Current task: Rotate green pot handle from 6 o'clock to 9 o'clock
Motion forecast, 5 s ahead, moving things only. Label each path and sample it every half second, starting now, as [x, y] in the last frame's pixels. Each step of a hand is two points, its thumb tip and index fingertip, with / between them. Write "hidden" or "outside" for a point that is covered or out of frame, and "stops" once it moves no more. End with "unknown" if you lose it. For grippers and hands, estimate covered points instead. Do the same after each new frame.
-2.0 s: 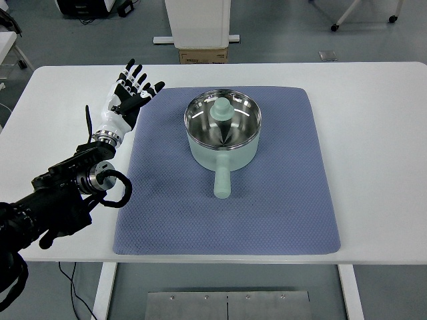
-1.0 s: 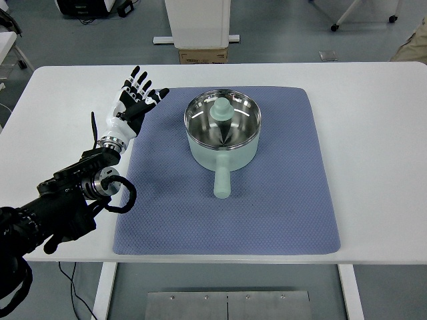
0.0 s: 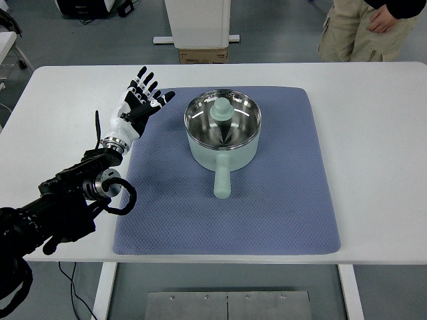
black and white robot hand: [173, 93]/[145, 67] [170, 92]/[143, 63] [158, 85]/[133, 52] [139, 39]/[114, 1] [163, 32]/[143, 0] [192, 44]/[181, 0] [213, 74]/[218, 0] [235, 122]/[275, 31] [263, 162]/[328, 90] [274, 182]/[352, 126] [272, 193]/[352, 148]

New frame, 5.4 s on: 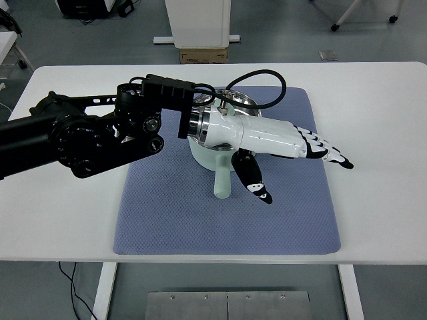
black and white robot hand: [271, 202]/[352, 167] [263, 203]/[344, 169] [258, 206]/[336, 173] [258, 200]/[333, 159] [259, 194]/[331, 144] [251, 198]/[326, 156] [228, 201]/[304, 176] [213, 208]/[289, 193] [202, 210]/[276, 202] [191, 208]/[263, 206] [180, 207]/[249, 211]

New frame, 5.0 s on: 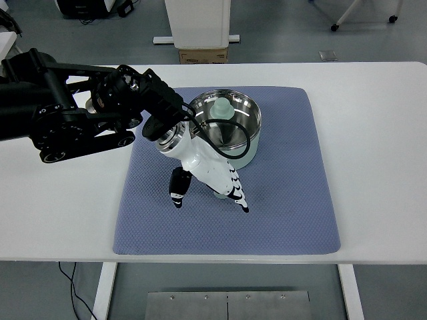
green pot with lid: [223, 134] [223, 134] [221, 134] [218, 133] [216, 132] [212, 130] [208, 128] [205, 127] [201, 125] stops
black and white robot hand: [179, 207]/[248, 211] [176, 202]/[245, 208] [167, 198]/[234, 209] [154, 189]/[218, 203] [142, 181]/[203, 200] [129, 172]/[188, 195] [116, 161]/[174, 186] [105, 148]/[162, 175] [95, 137]/[152, 165] [89, 134]/[145, 162] [87, 129]/[143, 157]

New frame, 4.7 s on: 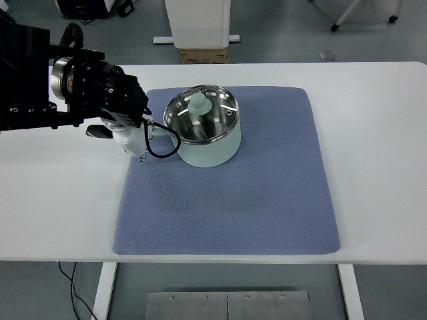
black and white robot hand: [87, 133]/[143, 161] [87, 127]/[143, 155] [93, 136]/[150, 165] [112, 157]/[172, 183] [148, 186]/[214, 201] [228, 191]/[306, 165] [267, 112]/[313, 38] [254, 89]/[286, 12] [234, 98]/[255, 28] [214, 78]/[211, 20] [193, 67]/[175, 19]

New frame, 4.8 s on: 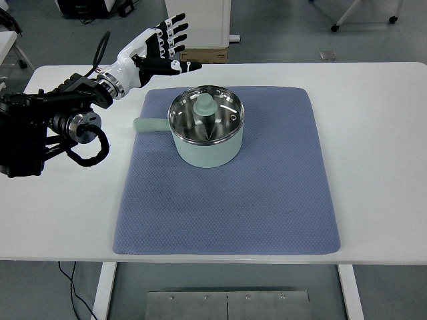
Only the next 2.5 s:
black and white robot hand: [201, 66]/[184, 15] [182, 68]/[160, 26] [162, 71]/[135, 37] [143, 73]/[111, 48] [154, 83]/[123, 58] [159, 85]/[129, 61]

